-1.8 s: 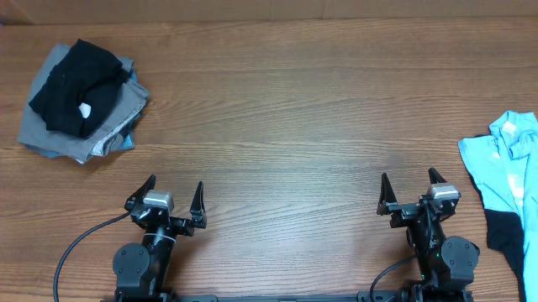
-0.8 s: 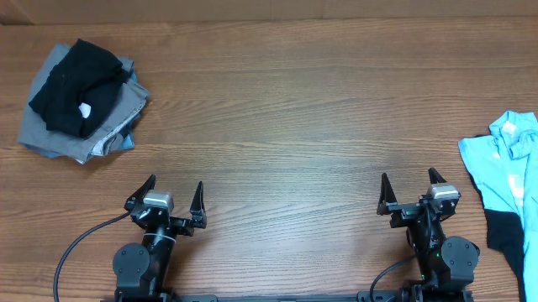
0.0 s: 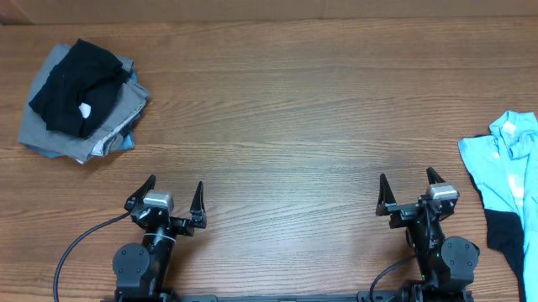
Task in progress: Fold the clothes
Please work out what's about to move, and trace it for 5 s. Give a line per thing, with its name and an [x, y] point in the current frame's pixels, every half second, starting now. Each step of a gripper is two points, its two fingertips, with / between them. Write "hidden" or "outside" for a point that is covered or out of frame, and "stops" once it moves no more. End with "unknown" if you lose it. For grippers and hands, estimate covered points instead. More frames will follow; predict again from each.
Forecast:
light blue printed T-shirt: [514, 178] [514, 178] [514, 178] [514, 178] [514, 178] [514, 179] [511, 180] [489, 183] [486, 167] [461, 162] [397, 183]
loose black garment: [517, 208] [517, 208] [517, 208] [517, 208] [517, 208] [516, 207] [510, 205] [476, 198] [464, 195] stops
robot's left gripper: [155, 177]/[199, 183] [147, 177]/[193, 180] [127, 131]/[178, 130] [143, 109]/[191, 109] [146, 110]/[193, 109] [146, 110]/[193, 109] [146, 110]/[193, 109] [146, 110]/[193, 109] [146, 110]/[193, 109] [146, 110]/[193, 109] [115, 99]/[168, 95]
robot's right gripper: [380, 176]/[425, 169] [376, 178]/[415, 173] [383, 128]/[420, 138] [417, 109]/[448, 134] [454, 120]/[476, 142] [460, 139]/[468, 146] [472, 127]/[472, 127] [430, 96]/[430, 96] [473, 79]/[473, 79] [445, 1]/[445, 1] [247, 71]/[247, 71]

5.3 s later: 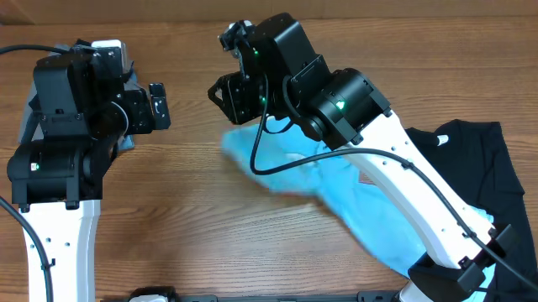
light blue printed T-shirt: [355, 200] [343, 191] [343, 191] [346, 191] [353, 192] [354, 192] stops
loose black garment: [467, 191] [467, 191] [469, 191] [486, 189] [507, 202] [513, 204] [521, 209] [530, 226] stops
robot's left gripper: [108, 98]/[162, 94] [158, 108]/[204, 109] [228, 129]/[250, 132] [233, 136]/[255, 140] [230, 135]/[258, 140] [230, 136]/[258, 141] [230, 136]/[258, 142] [229, 137]/[258, 142] [225, 137]/[261, 144] [233, 150]/[256, 156] [242, 165]/[264, 168]
robot's right gripper: [215, 95]/[230, 89] [412, 61]/[430, 71] [430, 148]/[433, 152] [435, 173]/[436, 175] [519, 143]/[523, 154] [494, 183]/[495, 186] [507, 187]/[507, 187] outside [536, 117]/[536, 136] [464, 84]/[473, 99] [424, 108]/[442, 121]

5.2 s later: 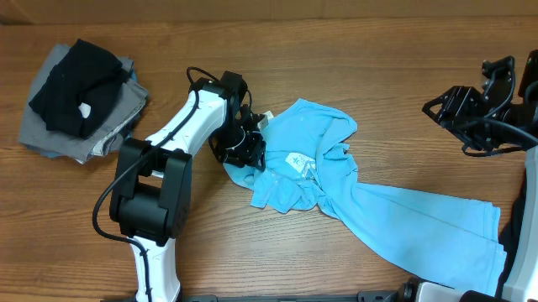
light blue printed T-shirt: [357, 194] [357, 194] [357, 194] [356, 193] [334, 186] [310, 181] [286, 180] [277, 178] [276, 179] [274, 179] [265, 174]
robot's left gripper: [248, 166]/[264, 168] [233, 170]/[257, 172] [252, 172]/[274, 175] [254, 183]/[255, 183] [197, 150]/[197, 150] [165, 155]/[165, 155] [132, 152]/[136, 150] [187, 123]/[192, 123] [267, 131]/[267, 131] [261, 128]/[261, 128] [171, 110]/[172, 110]
robot's right gripper: [422, 109]/[441, 122] [426, 112]/[446, 126] [426, 112]/[448, 126] [429, 114]/[454, 129] [414, 139]/[437, 155] [372, 165]/[394, 177] [378, 177]/[402, 191] [386, 194]/[403, 206] [385, 174]/[405, 190] [393, 175]/[418, 194] [382, 187]/[406, 207]

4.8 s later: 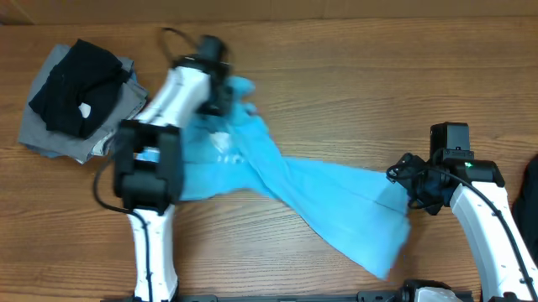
light blue printed T-shirt: [271, 176] [258, 170] [245, 164] [240, 162] [239, 161] [239, 160] [239, 160] [239, 160] [237, 157] [242, 153] [253, 149]
robot's left gripper: [216, 110]/[216, 110] [177, 101]/[177, 101] [169, 53]/[175, 53] [166, 59]/[173, 58] [165, 61]/[175, 59] [164, 61]/[175, 60] [164, 61]/[176, 59] [164, 62]/[176, 60] [163, 63]/[176, 61] [165, 62]/[178, 60] [170, 62]/[188, 60]
robot's right gripper: [390, 176]/[416, 197] [367, 205]/[388, 224] [345, 238]/[363, 254] [347, 247]/[347, 247] [344, 209]/[357, 219] [347, 216]/[362, 225] [340, 218]/[351, 223] [344, 227]/[344, 228] [357, 197]/[357, 197] [420, 122]/[420, 122] [440, 102]/[450, 120]

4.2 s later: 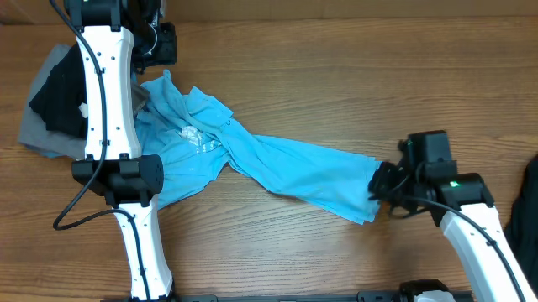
light blue printed T-shirt: [236, 155] [246, 151] [257, 147] [265, 144] [266, 145] [273, 149] [280, 157] [282, 160] [283, 159] [286, 156] [288, 154]
robot's left gripper: [163, 63]/[176, 61] [166, 62]/[180, 60] [176, 62]/[195, 61] [156, 48]/[185, 47] [139, 72]/[173, 71] [151, 104]/[180, 102] [175, 161]/[197, 158] [181, 216]/[197, 211] [195, 230]/[195, 230] [176, 186]/[180, 185] [171, 201]/[190, 194]
robot's right gripper: [370, 185]/[370, 185] [459, 98]/[459, 98] [443, 116]/[455, 135] [381, 186]/[398, 202] [374, 204]/[384, 216] [409, 210]/[409, 210] [463, 197]/[463, 197] [465, 193]/[465, 193] [467, 188]/[467, 189] stops

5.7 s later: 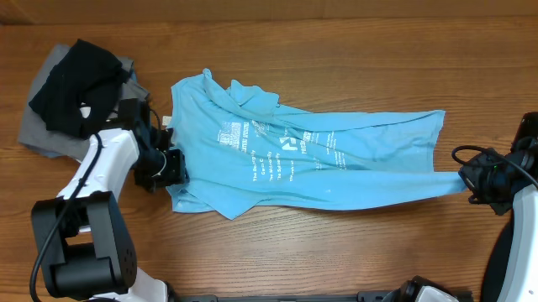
light blue printed T-shirt: [288, 154] [288, 154] [287, 152] [286, 150] [289, 142] [286, 121] [272, 126] [269, 178] [340, 60] [303, 39] [319, 86]
robot's left gripper: [173, 182]/[189, 179] [183, 187]/[193, 187] [181, 189]/[189, 189] [184, 197]/[185, 197] [169, 131]/[170, 131] [128, 63]/[128, 63] outside outside outside [127, 16]/[128, 16] [173, 94]/[173, 94]
robot's right gripper: [470, 183]/[470, 183] [470, 183]/[470, 183] [470, 183]/[470, 183] [470, 183]/[470, 183] [471, 178]/[471, 179] [513, 130]/[513, 130] outside outside outside outside [446, 149]/[447, 149]

